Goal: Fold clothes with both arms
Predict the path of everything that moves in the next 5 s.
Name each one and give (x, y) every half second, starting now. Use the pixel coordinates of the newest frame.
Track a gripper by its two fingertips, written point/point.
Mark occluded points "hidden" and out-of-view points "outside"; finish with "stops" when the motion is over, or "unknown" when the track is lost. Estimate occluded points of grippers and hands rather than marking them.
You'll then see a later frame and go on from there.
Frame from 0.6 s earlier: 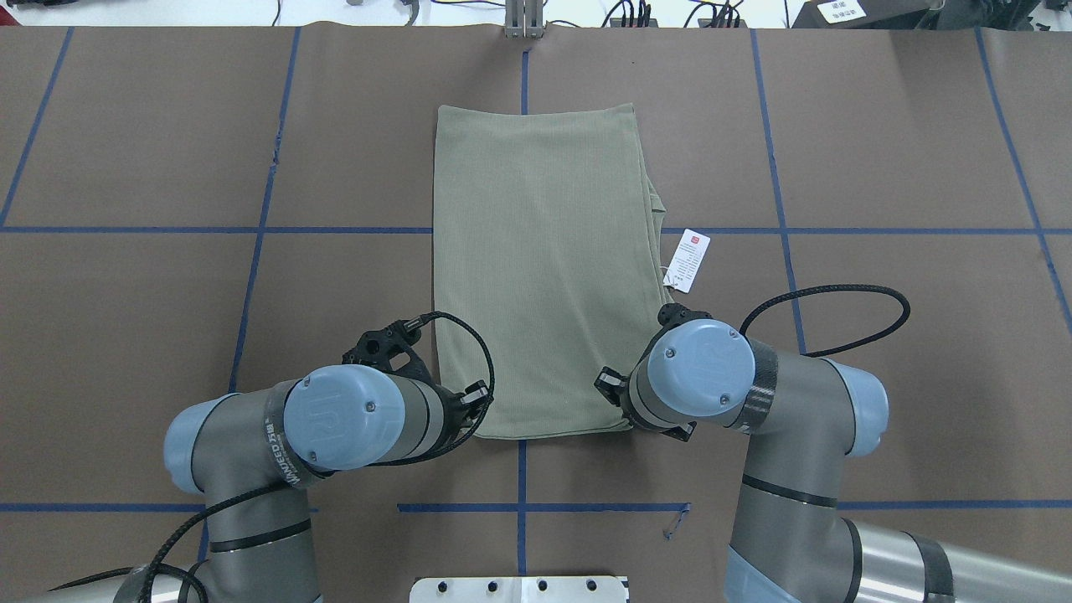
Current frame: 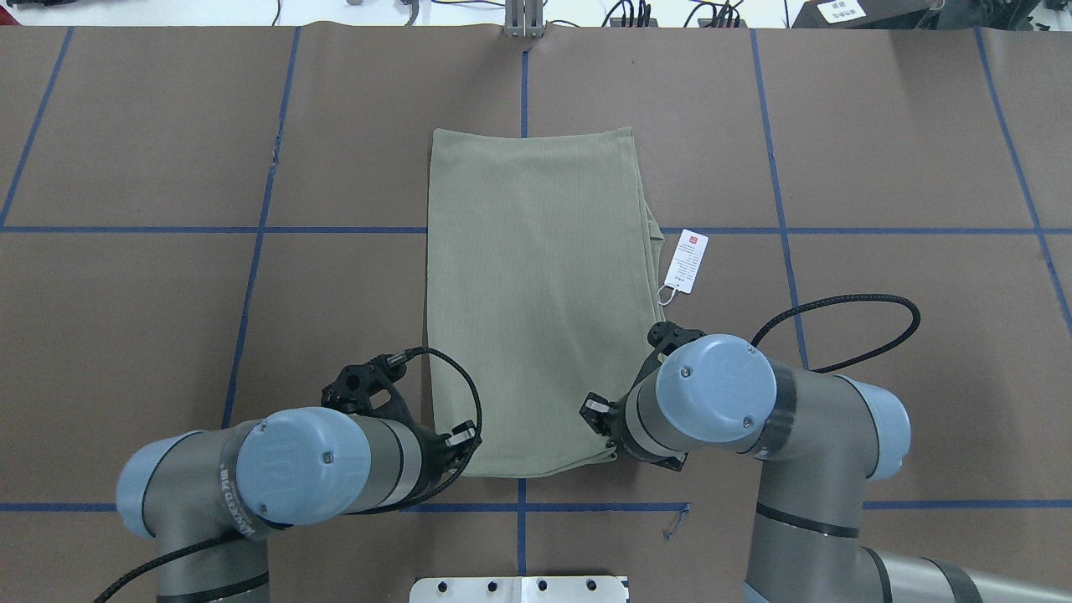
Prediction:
olive green shirt with tag: (539, 305) (537, 314) (535, 323) (535, 312) (536, 288) (532, 270) (531, 263) stops
robot's left gripper: (454, 456)/(457, 454) (449, 520)/(453, 518) (446, 451)/(450, 449) (448, 336)/(452, 334) (447, 259)/(451, 257) (443, 209)/(446, 207) (390, 135)/(423, 117) (359, 129)/(416, 106) (236, 105)/(299, 97) (6, 74)/(76, 96) outside
robot's right gripper: (614, 439)/(617, 440) (611, 492)/(615, 494) (624, 416)/(627, 418) (618, 314)/(620, 316) (596, 263)/(599, 265) (595, 226)/(597, 228) (594, 169)/(622, 194) (613, 131)/(661, 168) (751, 134)/(809, 156) (985, 154)/(1052, 154) outside

